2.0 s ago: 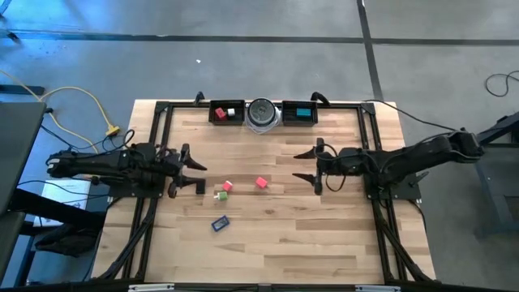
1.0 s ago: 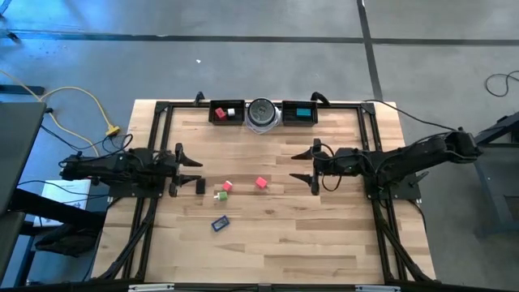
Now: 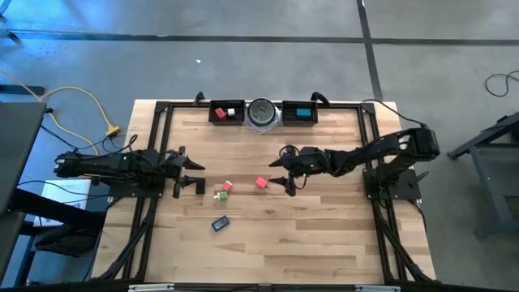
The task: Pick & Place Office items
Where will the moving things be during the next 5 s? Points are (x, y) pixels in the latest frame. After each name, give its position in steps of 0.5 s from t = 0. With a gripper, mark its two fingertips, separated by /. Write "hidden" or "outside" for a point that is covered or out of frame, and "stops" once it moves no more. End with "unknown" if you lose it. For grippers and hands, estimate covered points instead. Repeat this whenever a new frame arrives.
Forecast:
robot's left gripper: (205, 170)/(204, 179) (205, 169)/(204, 179) (205, 169)/(204, 179) (205, 169)/(204, 179) (205, 169)/(204, 179) (205, 169)/(204, 179) (205, 169)/(204, 179) (205, 175)/(204, 184) (222, 181)/(221, 190) (239, 188)/(238, 191) (240, 189)/(240, 189)
robot's right gripper: (268, 180)/(269, 167) (264, 188)/(266, 175) (262, 189)/(265, 177) (262, 195)/(264, 183) (258, 193)/(261, 181) (259, 189)/(260, 183) (258, 187)/(258, 187) (254, 196)/(254, 190) (252, 194)/(253, 186) stops

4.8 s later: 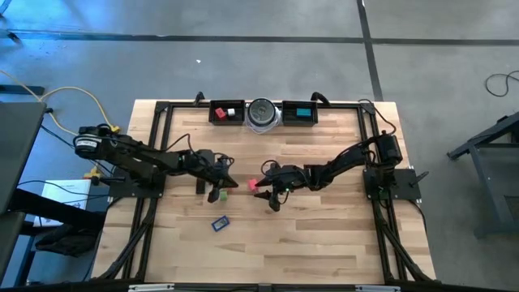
pink block with white end: (253, 185) (253, 185) (258, 184) (258, 184) (257, 184) (257, 183) (256, 184) (258, 180) (261, 173) (264, 165) (270, 160)
robot's left gripper: (238, 187)/(238, 187) (244, 189)/(244, 189) (252, 188)/(252, 188) (256, 191)/(256, 191) (257, 190)/(257, 190) (258, 190)/(258, 190) (260, 186)/(260, 186) (258, 180)/(258, 180) (245, 173)/(244, 176) (235, 162)/(234, 169) (214, 154)/(214, 161)
robot's right gripper: (254, 195)/(255, 186) (253, 194)/(254, 185) (256, 191)/(258, 182) (260, 188)/(262, 180) (258, 188)/(261, 179) (257, 188)/(259, 180) (255, 191)/(257, 185) (255, 191)/(257, 185) (257, 185)/(259, 178) (264, 170)/(265, 162) (270, 164)/(271, 156)

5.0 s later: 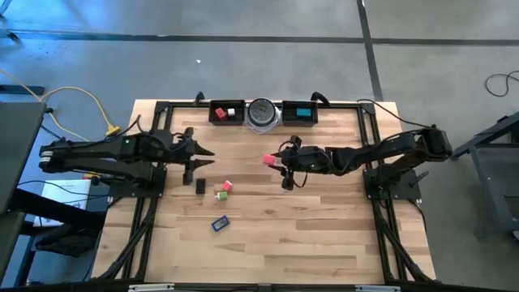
pink block with white end: (270, 160) (277, 160) (284, 161) (277, 163) (263, 167) (257, 166) (255, 167) (257, 171) (260, 175) (257, 177) (255, 177)
robot's left gripper: (214, 154)/(214, 161) (206, 155)/(206, 161) (217, 157)/(217, 162) (227, 158)/(226, 169) (232, 159)/(232, 169) (243, 164)/(241, 174) (248, 163)/(247, 173) (252, 164)/(251, 174) (252, 169)/(251, 178) (251, 173)/(250, 182) (256, 174)/(255, 183)
robot's right gripper: (270, 164)/(271, 156) (286, 155)/(287, 147) (285, 163)/(287, 155) (274, 169)/(275, 161) (261, 172)/(261, 165) (257, 172)/(257, 164) (256, 172)/(256, 165) (261, 177)/(261, 170) (263, 176)/(262, 168) (261, 181)/(260, 174) (259, 179)/(257, 172)

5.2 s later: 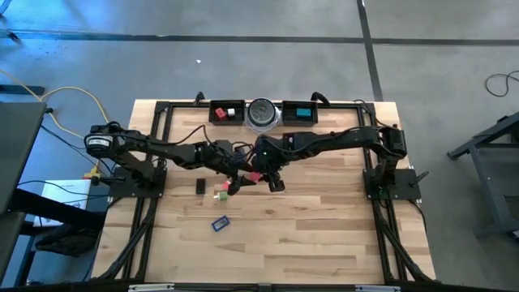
pink block with white end: (255, 177) (255, 175) (255, 174) (254, 170) (252, 167) (237, 157) (231, 152) (235, 154) (238, 155) stops
robot's left gripper: (257, 173)/(257, 184) (259, 171)/(259, 182) (259, 172)/(258, 180) (261, 169)/(260, 177) (256, 165)/(255, 173) (236, 155)/(236, 164) (236, 150)/(236, 159) (242, 155)/(241, 164) (246, 157)/(245, 165) (248, 157)/(246, 165) (248, 161)/(246, 169)
robot's right gripper: (259, 179)/(257, 172) (259, 179)/(257, 172) (258, 178)/(256, 171) (257, 173)/(255, 162) (265, 161)/(264, 152) (269, 158)/(268, 151) (259, 164)/(258, 157) (254, 163)/(254, 156) (251, 163)/(250, 152) (244, 166)/(242, 156) (244, 169)/(241, 159)

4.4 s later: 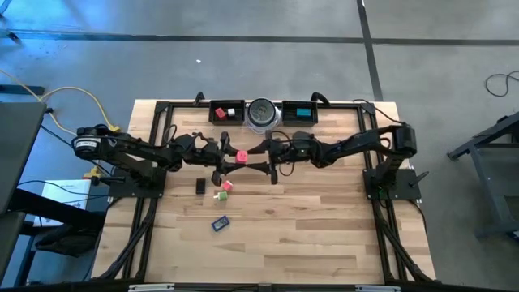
robot's right gripper: (246, 164)/(245, 153) (243, 169)/(241, 158) (248, 167)/(246, 157) (245, 164)/(243, 153) (243, 164)/(242, 152) (243, 163)/(242, 156) (244, 165)/(243, 157) (245, 165)/(244, 158) (246, 166)/(245, 159) (246, 166)/(244, 158) (250, 158)/(250, 139)

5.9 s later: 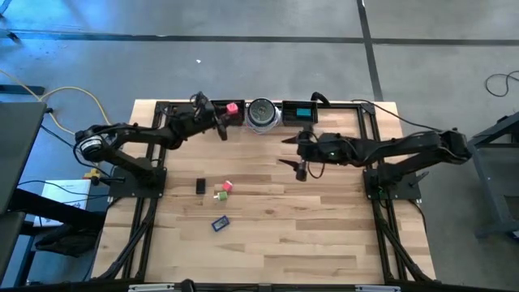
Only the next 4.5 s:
robot's left gripper: (235, 108)/(238, 113) (235, 108)/(239, 112) (236, 107)/(241, 110) (233, 108)/(238, 111) (233, 110)/(238, 112) (232, 110)/(239, 113) (233, 110)/(240, 114) (231, 108)/(241, 112) (233, 108)/(243, 113) (223, 101)/(232, 109)
robot's right gripper: (279, 159)/(282, 143) (288, 160)/(291, 144) (288, 163)/(290, 147) (288, 164)/(290, 148) (288, 164)/(290, 148) (288, 165)/(290, 149) (288, 165)/(290, 149) (288, 165)/(290, 149) (288, 166)/(290, 150) (293, 162)/(295, 146)

